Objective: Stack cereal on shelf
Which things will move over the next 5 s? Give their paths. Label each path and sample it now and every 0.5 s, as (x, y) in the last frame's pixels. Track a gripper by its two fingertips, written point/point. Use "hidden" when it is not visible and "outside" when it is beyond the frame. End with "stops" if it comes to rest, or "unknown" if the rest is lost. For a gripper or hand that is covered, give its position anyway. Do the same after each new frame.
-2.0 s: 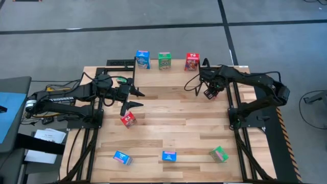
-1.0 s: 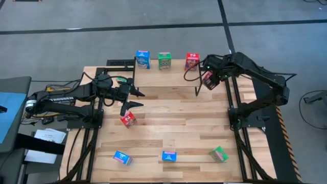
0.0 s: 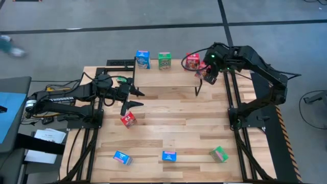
red cereal box: (203, 71) (198, 70) (193, 70) stops
robot's right gripper: (206, 71)/(210, 64) (198, 72)/(200, 65) (195, 71)/(196, 64) stops

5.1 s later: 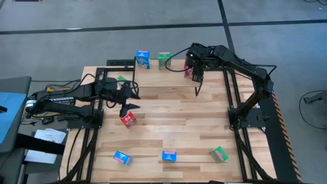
robot's left gripper: (141, 99)/(140, 107) (139, 100)/(138, 108) (139, 100)/(138, 108) (139, 100)/(138, 108) (139, 99)/(139, 107) (139, 96)/(139, 103) (140, 94)/(141, 102) (141, 92)/(142, 100) (141, 91)/(142, 99) (141, 92)/(142, 99) (141, 95)/(142, 103)
robot's right gripper: (194, 71)/(196, 63) (193, 72)/(195, 63) (193, 73)/(197, 62) (196, 73)/(201, 61) (193, 82)/(197, 70) (191, 88)/(195, 76) (191, 88)/(195, 76) (191, 88)/(195, 76) (195, 91)/(199, 78) (197, 93)/(202, 81) (197, 104)/(202, 92)

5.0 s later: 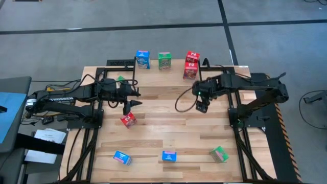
robot's left gripper: (141, 95)/(142, 103) (142, 101)/(142, 109) (142, 102)/(142, 110) (142, 102)/(142, 110) (142, 95)/(143, 103) (136, 75)/(140, 83) (131, 62)/(137, 69) (132, 63)/(139, 72) (110, 51)/(122, 56) (109, 64)/(120, 69) (118, 64)/(126, 73)
robot's right gripper: (197, 104)/(202, 92) (188, 121)/(192, 110) (183, 134)/(184, 122) (181, 141)/(181, 128) (175, 130)/(174, 115) (173, 103)/(173, 89) (176, 88)/(180, 76) (178, 90)/(181, 78) (182, 87)/(185, 75) (181, 88)/(186, 77) (179, 98)/(183, 86)

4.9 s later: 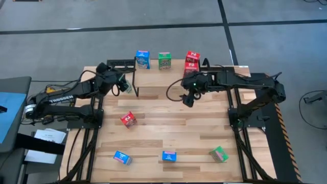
robot's left gripper: (116, 65)/(125, 73) (120, 60)/(126, 71) (122, 66)/(124, 77) (123, 72)/(122, 83) (123, 76)/(122, 86) (124, 77)/(124, 87) (125, 78)/(124, 88) (125, 79)/(124, 88) (126, 81)/(125, 87) (124, 83)/(124, 88) (121, 80)/(122, 86)
robot's right gripper: (179, 96)/(184, 85) (180, 99)/(183, 87) (180, 99)/(183, 87) (180, 99)/(183, 87) (179, 101)/(182, 89) (179, 101)/(182, 89) (181, 103)/(183, 91) stops

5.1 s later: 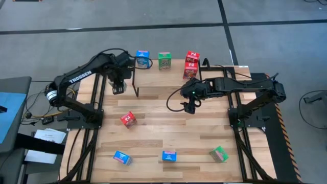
green cereal box: (120, 82) (123, 80) (137, 74) (151, 73) (159, 74) (162, 75) stops
robot's left gripper: (121, 80)/(121, 85) (122, 76)/(123, 82) (134, 68)/(136, 75) (148, 68)/(149, 74) (157, 70)/(158, 77) (159, 71)/(160, 78) (160, 70)/(161, 77) (160, 71)/(161, 77) (161, 70)/(161, 79) (160, 66)/(161, 78) (155, 59)/(157, 72)
robot's right gripper: (180, 104)/(183, 92) (180, 107)/(182, 93) (171, 103)/(173, 89) (165, 92)/(168, 77) (163, 81)/(167, 67) (162, 81)/(166, 68) (162, 80)/(166, 70) (163, 80)/(165, 72) stops

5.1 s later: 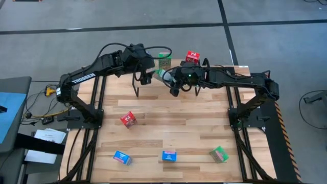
green cereal box: (163, 76) (165, 84) (174, 85) (170, 83) (166, 81) (164, 78) (164, 78) (165, 77) (166, 75) stops
robot's left gripper: (151, 56)/(154, 70) (146, 63)/(148, 76) (151, 69)/(151, 82) (157, 70)/(157, 83) (157, 70)/(157, 83) (157, 70)/(157, 83) (156, 71)/(156, 84) stops
robot's right gripper: (165, 80)/(168, 74) (166, 89)/(169, 82) (176, 90)/(180, 84) (169, 85)/(173, 79) (166, 86)/(171, 80) (163, 83)/(169, 78) (163, 83)/(169, 78) (163, 83)/(170, 77) (163, 81)/(170, 75) stops

